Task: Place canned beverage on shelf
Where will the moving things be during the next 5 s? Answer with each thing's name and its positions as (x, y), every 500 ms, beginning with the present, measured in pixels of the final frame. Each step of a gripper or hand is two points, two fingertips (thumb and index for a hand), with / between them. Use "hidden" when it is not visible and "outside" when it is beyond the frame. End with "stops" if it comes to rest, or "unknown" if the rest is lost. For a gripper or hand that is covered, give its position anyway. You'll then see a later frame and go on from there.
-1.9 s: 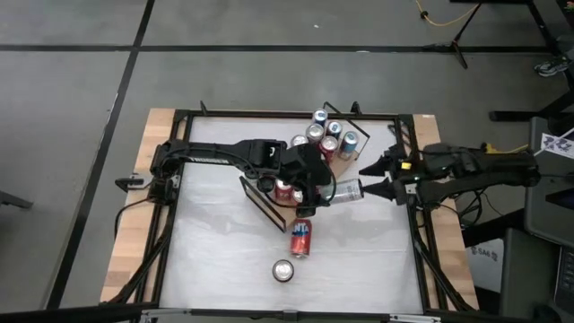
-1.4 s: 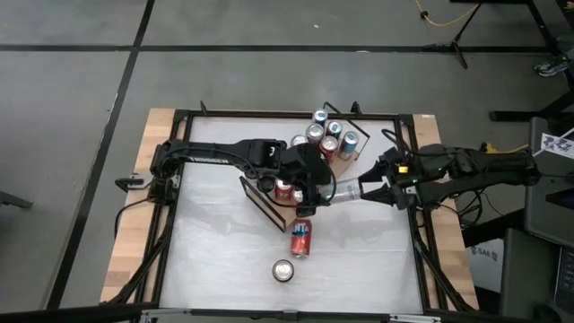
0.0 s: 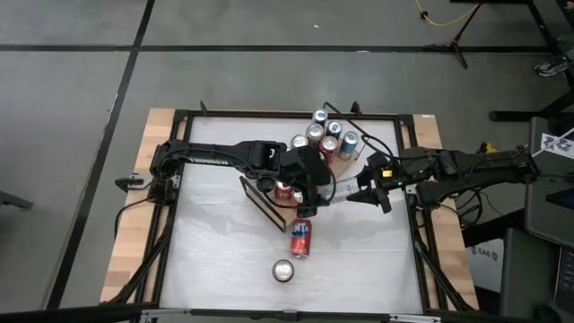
robot's left gripper: (329, 183)/(329, 199) (323, 184)/(323, 203) (318, 183)/(318, 203) (292, 183)/(291, 203) (263, 170)/(267, 191) (240, 173)/(244, 193) (237, 184)/(239, 204) stops
robot's right gripper: (347, 198)/(345, 187) (347, 198)/(345, 187) (347, 198)/(346, 187) (347, 199)/(347, 189) (349, 199)/(349, 190) (348, 196)/(355, 187) (344, 216)/(354, 206) (341, 225)/(353, 216) stops

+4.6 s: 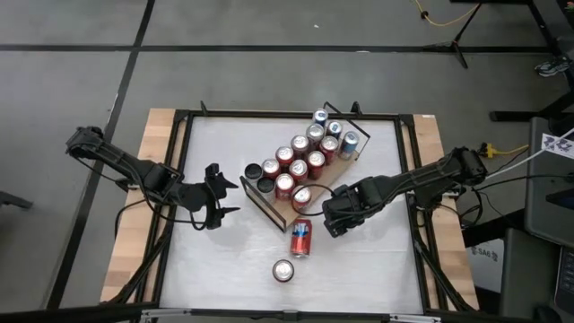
robot's right gripper: (339, 228)/(355, 218) (339, 226)/(355, 215) (347, 220)/(355, 200) (359, 222)/(344, 205) (356, 225)/(339, 210) (355, 226)/(340, 211) (356, 226)/(340, 211) (353, 227)/(342, 215) (345, 229)/(337, 215) (341, 227)/(335, 212) (335, 226)/(329, 211)

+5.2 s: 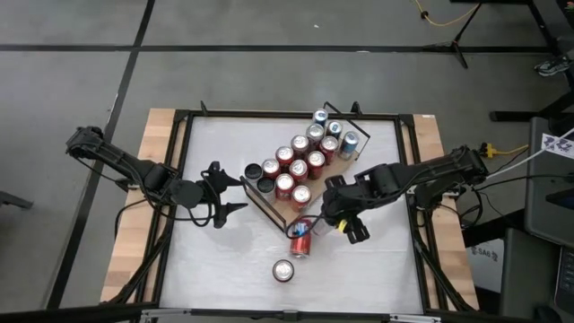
tall silver can with black lid: (326, 221) (316, 216) (305, 211) (298, 208) (293, 207) (289, 206) stops
robot's right gripper: (335, 225)/(329, 209) (326, 217)/(321, 201) (313, 213)/(309, 196) (306, 210)/(301, 193) (301, 209)/(295, 194) (297, 210)/(292, 195) (295, 211)/(289, 196) (294, 211)/(288, 196) (294, 209)/(287, 188) (299, 205)/(292, 184) (326, 199)/(322, 176)

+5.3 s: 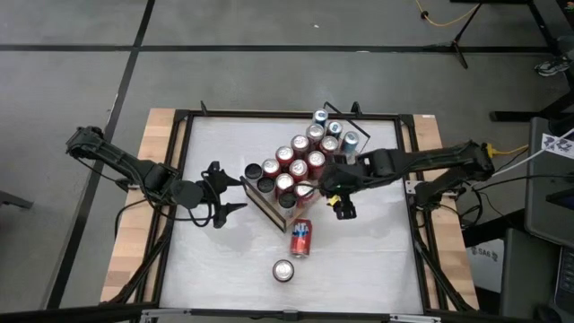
robot's left gripper: (245, 184)/(248, 204) (245, 184)/(248, 203) (252, 187)/(255, 204) (272, 220)/(272, 240) (269, 240)/(268, 260) (265, 243)/(263, 264) stops
robot's right gripper: (327, 203)/(325, 181) (322, 213)/(319, 193) (317, 213)/(314, 193) (320, 213)/(317, 193) (325, 218)/(324, 198) (322, 252)/(314, 231) (312, 276)/(301, 251) (298, 287)/(287, 260) (284, 285)/(276, 260) (285, 284)/(276, 260) (283, 280)/(275, 258)

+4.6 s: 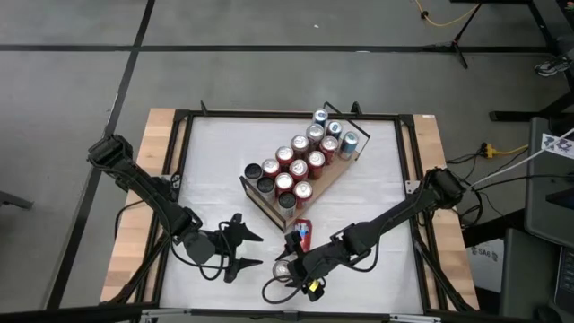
dark red soda can: (283, 270) (282, 270) (282, 269) (281, 269) (282, 269) (289, 267) (312, 247) (333, 212) (334, 187) (334, 177) (334, 173)
human hand: outside outside outside outside outside outside outside (82, 208)/(72, 223) (115, 100)/(106, 111) outside outside
robot's left gripper: (264, 241)/(263, 262) (264, 241)/(263, 262) (264, 241)/(263, 262) (264, 241)/(263, 261) (264, 239)/(264, 260) (264, 239)/(264, 260) (264, 239)/(264, 259) (264, 234)/(266, 254) (264, 231)/(266, 251) (266, 226)/(269, 246) (268, 219)/(272, 239)
robot's right gripper: (285, 284)/(276, 260) (282, 280)/(275, 257) (284, 281)/(276, 259) (282, 280)/(275, 258) (282, 280)/(276, 261) (289, 278)/(282, 258) (311, 260)/(304, 239) (336, 223)/(332, 201) (333, 192)/(332, 172) (334, 181)/(333, 163) (333, 180)/(332, 162)

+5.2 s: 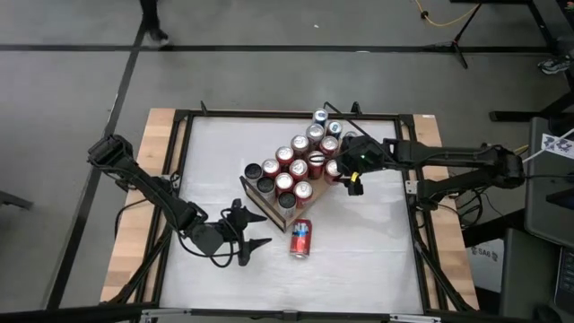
robot's right gripper: (333, 178)/(331, 160) (333, 173)/(332, 156) (331, 174)/(330, 157) (331, 174)/(330, 156) (331, 173)/(330, 156) (331, 173)/(330, 156) (331, 176)/(330, 153) (332, 173)/(331, 150) (336, 191)/(331, 168) (340, 207)/(337, 184) (339, 198)/(339, 176)

